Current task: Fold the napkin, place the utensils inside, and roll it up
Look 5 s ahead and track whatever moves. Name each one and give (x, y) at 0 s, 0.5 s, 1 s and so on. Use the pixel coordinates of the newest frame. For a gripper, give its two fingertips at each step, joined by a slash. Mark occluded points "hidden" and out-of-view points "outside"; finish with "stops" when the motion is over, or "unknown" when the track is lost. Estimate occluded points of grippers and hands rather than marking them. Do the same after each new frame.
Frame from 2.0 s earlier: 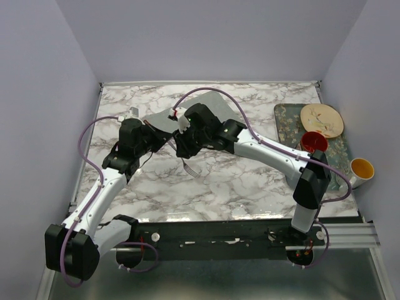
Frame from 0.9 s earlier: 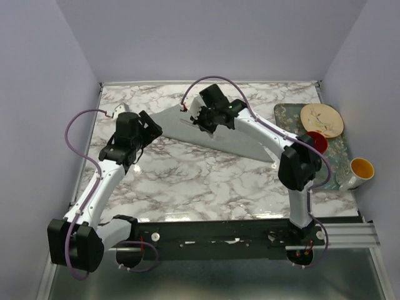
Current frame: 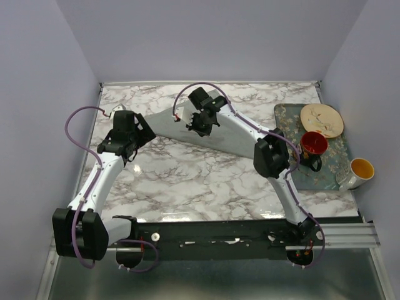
gray cloth napkin: (207, 126) (207, 126) (207, 126) (207, 126) (207, 126) (207, 126) (207, 126) (207, 126) (213, 126) (219, 126) (221, 126)
robot's left gripper: (134, 144)/(151, 134) (136, 145)/(153, 134) (136, 145)/(153, 135) (137, 145)/(153, 134) (137, 138)/(148, 124) (126, 132)/(134, 122) (129, 127)/(134, 121) (131, 124)/(131, 124) (169, 109)/(169, 109) (205, 121)/(205, 121) (213, 128)/(213, 128)
robot's right gripper: (200, 136)/(200, 136) (198, 139)/(198, 139) (198, 139)/(198, 139) (196, 139)/(196, 139) (196, 140)/(196, 139) (195, 134)/(202, 123) (203, 132)/(213, 122) (205, 136)/(215, 127) (228, 128)/(240, 129) (235, 131)/(247, 133) (235, 131)/(246, 133)

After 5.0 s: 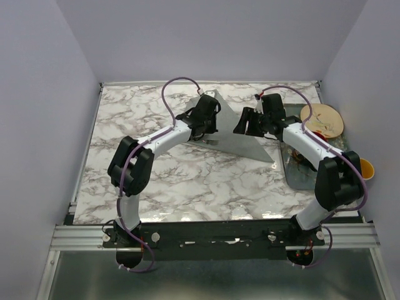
gray cloth napkin: (221, 126) (221, 126) (221, 126) (221, 126) (221, 126) (221, 126) (221, 126) (218, 125) (210, 123) (204, 121) (204, 121)
robot's left gripper: (213, 128)/(213, 128) (217, 132)/(217, 132) (212, 136)/(229, 136) (216, 130)/(225, 131) (219, 135)/(229, 137) (210, 131)/(221, 133) (201, 126)/(211, 127) (194, 119)/(205, 119) (175, 126)/(184, 121) (168, 132)/(177, 127) (167, 133)/(176, 127)
robot's right gripper: (235, 131)/(246, 133) (234, 132)/(245, 134) (238, 133)/(249, 137) (251, 148)/(263, 154) (264, 157)/(271, 167) (266, 157)/(271, 165) (268, 156)/(271, 162) (267, 159)/(267, 159) (238, 123)/(238, 123) (194, 124)/(194, 124) (191, 122)/(191, 122)

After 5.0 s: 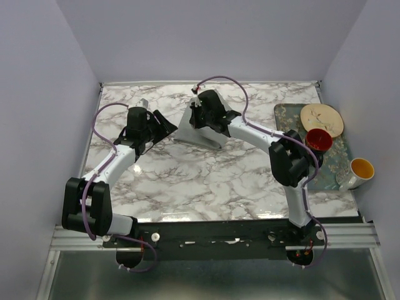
robot's left gripper: (167, 133)/(176, 127) (166, 132)/(175, 127) (172, 128)/(178, 123) (182, 135)/(192, 128) (178, 133)/(188, 128) (177, 137)/(187, 132) (180, 136)/(184, 134) (179, 133)/(179, 133) (177, 135)/(177, 135) stops
robot's right gripper: (191, 122)/(191, 122) (186, 127)/(186, 127) (187, 132)/(198, 130) (212, 140)/(221, 139) (211, 138)/(219, 138) (211, 138)/(218, 138) (222, 126)/(230, 127) (225, 123)/(232, 124) (210, 135)/(215, 136) (208, 137)/(212, 138) (209, 144)/(212, 144)

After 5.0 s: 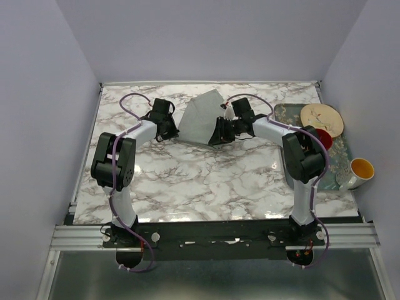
robot's left gripper: (176, 135)/(176, 135) (176, 136)/(176, 136) (176, 134)/(176, 134) (176, 132)/(176, 132) (173, 134)/(176, 133) (159, 124)/(173, 116) (147, 135)/(158, 126) (146, 135)/(158, 125) (145, 134)/(156, 125) (144, 134)/(155, 124) (148, 135)/(158, 126)
robot's right gripper: (209, 144)/(212, 144) (211, 147)/(214, 148) (210, 139)/(213, 139) (210, 144)/(213, 144) (208, 146)/(213, 145) (205, 139)/(214, 131) (202, 148)/(207, 139) (200, 148)/(204, 139) stops

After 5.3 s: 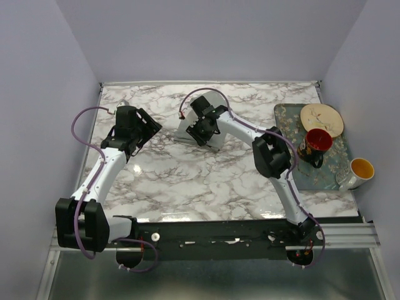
gray cloth napkin: (203, 122) (204, 128) (206, 134) (207, 140) (207, 140) (207, 140) (207, 140) (209, 144) stops
robot's left gripper: (149, 136)/(160, 126) (154, 144)/(165, 132) (165, 159)/(174, 148) (174, 161)/(183, 148) (178, 157)/(186, 146) (180, 154)/(185, 147) (182, 151)/(183, 150) (184, 150)/(184, 150) (184, 154)/(184, 154) stops
robot's right gripper: (199, 146)/(203, 141) (199, 147)/(199, 147) (193, 159)/(193, 159) (193, 159)/(193, 159) (193, 159)/(193, 159) (193, 159)/(193, 159) (193, 158)/(193, 158) (192, 160)/(198, 155) (186, 169)/(196, 159) (185, 173)/(195, 162) (189, 168)/(195, 161)

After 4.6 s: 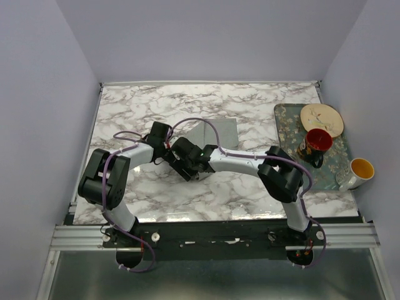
robot's left gripper: (183, 155)/(183, 155) (183, 156)/(183, 156) (183, 156)/(183, 156) (181, 158)/(183, 155) (171, 143)/(179, 138) (172, 157)/(182, 150) (179, 164)/(191, 155) (183, 168)/(193, 155) (186, 161)/(195, 148) (185, 162)/(192, 152) (182, 162)/(189, 156)
robot's right gripper: (185, 174)/(195, 163) (188, 168)/(195, 161) (191, 164)/(191, 164) (192, 163)/(192, 163) (197, 163)/(197, 163) (196, 166)/(196, 166) (199, 161)/(199, 161) (199, 161)/(199, 161) (199, 163)/(199, 163) (195, 167)/(200, 163) (197, 169)/(204, 162)

